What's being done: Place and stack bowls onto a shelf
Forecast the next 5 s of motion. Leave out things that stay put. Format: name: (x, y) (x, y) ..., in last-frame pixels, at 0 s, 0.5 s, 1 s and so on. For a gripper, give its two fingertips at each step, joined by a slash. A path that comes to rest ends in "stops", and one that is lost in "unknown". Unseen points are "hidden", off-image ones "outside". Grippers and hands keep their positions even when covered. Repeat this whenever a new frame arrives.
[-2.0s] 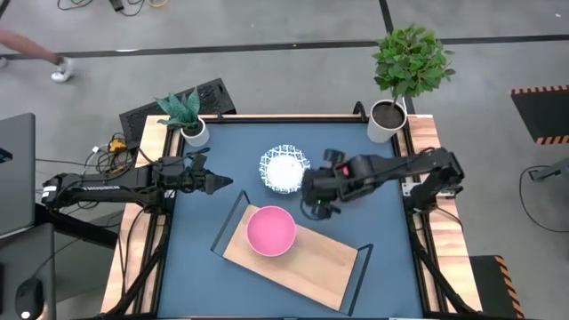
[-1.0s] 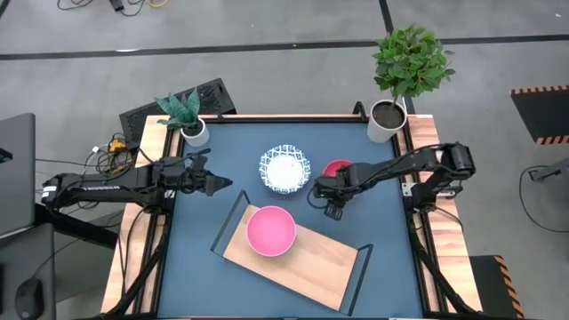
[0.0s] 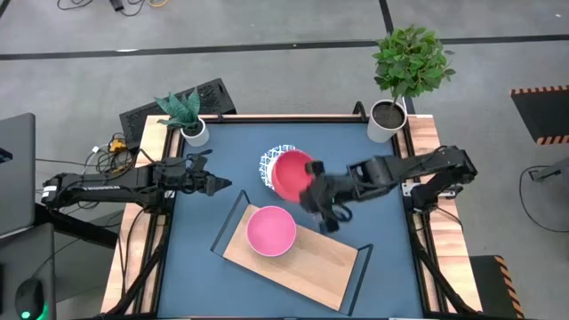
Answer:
red bowl: (295, 176) (285, 200) (274, 224) (273, 226) (273, 227) stops
robot's right gripper: (300, 205)/(300, 205) (288, 237)/(287, 236) (289, 246)/(289, 246) (290, 248)/(289, 248) (290, 247)/(288, 245) (291, 246)/(283, 238) (293, 238)/(288, 230) (286, 235)/(286, 235) (283, 238)/(283, 238) (281, 245)/(280, 244) (276, 243)/(276, 243)

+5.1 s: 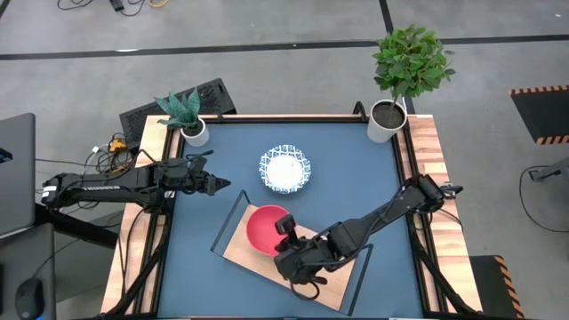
robot's right gripper: (275, 248)/(275, 247) (259, 249)/(258, 248) (257, 250)/(256, 249) (256, 250)/(256, 248) (256, 249)/(256, 249) (257, 253)/(256, 252) (267, 216)/(267, 215) (281, 219)/(281, 219) (279, 220)/(279, 220) (296, 180)/(297, 176) (305, 192)/(302, 181)

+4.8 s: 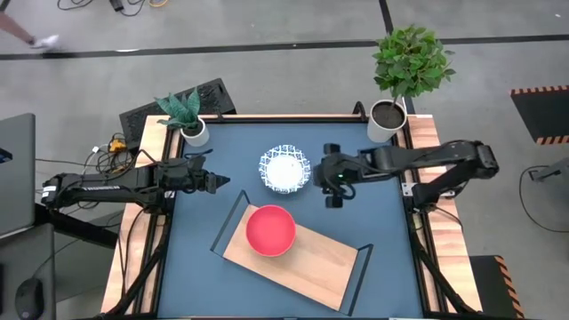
blue and white patterned plate: (284, 169) (284, 169) (284, 167) (284, 167) (284, 167) (280, 167) (280, 155) (304, 178) (331, 218) (329, 244) (326, 249)
robot's right gripper: (312, 185)/(312, 174) (298, 196)/(295, 186) (294, 191)/(291, 183) (292, 189)/(290, 184) (291, 188)/(291, 185) (287, 183)/(286, 180) (287, 169)/(287, 169) (315, 194)/(315, 194) (340, 235)/(340, 235) (334, 260)/(334, 260) (326, 280)/(326, 280)

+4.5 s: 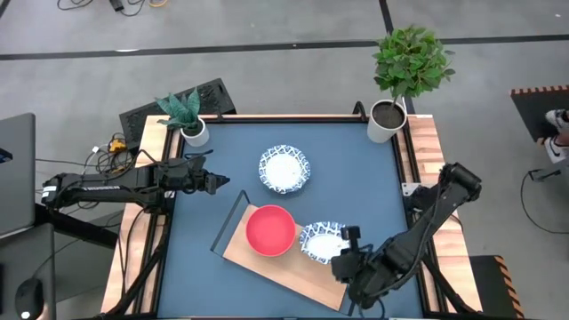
blue and white patterned plate: (329, 244) (326, 249) (322, 255) (319, 260) stops
robot's right gripper: (334, 260)/(334, 260) (326, 280)/(326, 280) (326, 285)/(325, 281) (326, 288)/(324, 276) (330, 236)/(328, 224) (312, 194)/(310, 183) (297, 192)/(294, 184) (294, 189)/(291, 182) stops

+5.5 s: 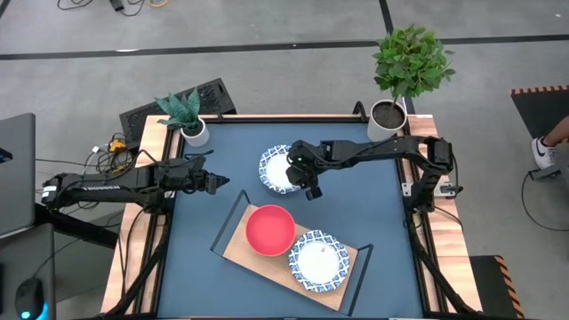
blue and white patterned plate: (284, 169) (284, 169) (284, 169) (284, 169) (284, 167) (284, 159) (284, 151) (291, 152) (312, 200) (324, 250) (322, 256)
robot's right gripper: (292, 184)/(290, 177) (293, 186)/(291, 179) (295, 188)/(293, 182) (295, 187)/(293, 181) (297, 189)/(295, 184) (296, 187)/(296, 187) (292, 180)/(292, 180) (297, 164)/(297, 164) (326, 227)/(326, 227) (336, 279)/(336, 279) (329, 284)/(329, 284)

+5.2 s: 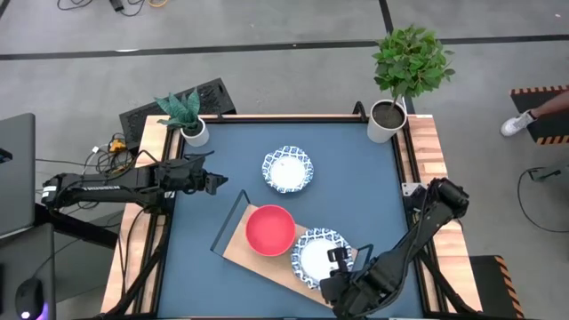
robot's right gripper: (328, 285)/(328, 284) (329, 294)/(326, 282) (333, 243)/(330, 231) (318, 193)/(315, 182) (297, 191)/(294, 182) (297, 195)/(294, 187) (296, 191)/(292, 184) (296, 189)/(293, 182) (295, 192)/(292, 184) (295, 190)/(293, 184) (294, 187)/(294, 187)

